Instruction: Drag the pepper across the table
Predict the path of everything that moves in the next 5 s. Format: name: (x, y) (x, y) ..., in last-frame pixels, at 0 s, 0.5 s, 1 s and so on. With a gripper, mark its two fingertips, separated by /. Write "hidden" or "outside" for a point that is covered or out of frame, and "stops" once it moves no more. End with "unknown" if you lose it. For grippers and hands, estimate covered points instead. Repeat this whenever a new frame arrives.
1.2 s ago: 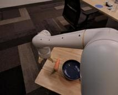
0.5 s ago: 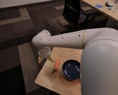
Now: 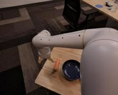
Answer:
robot's right gripper: (41, 62)/(53, 61) (41, 62)/(53, 61) (41, 62)/(53, 61) (41, 62)/(53, 61) (41, 62)/(53, 61) (45, 63)/(56, 62) (52, 58)/(62, 56) (58, 59)/(67, 54) (61, 61)/(70, 57) (58, 62)/(67, 57) (44, 61)/(52, 55)

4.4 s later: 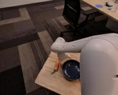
orange carrot-shaped pepper: (57, 66) (55, 66) (53, 66) (53, 66) (53, 66) (51, 66) (48, 65) stops
robot's right gripper: (60, 62)/(69, 58) (47, 61)/(55, 55) (44, 59)/(52, 53) (54, 60)/(63, 55) (59, 65)/(69, 60) (58, 66)/(67, 61) (43, 59)/(51, 53) (48, 61)/(56, 55) (56, 66)/(66, 61) (58, 70)/(68, 66) (55, 67)/(64, 62)

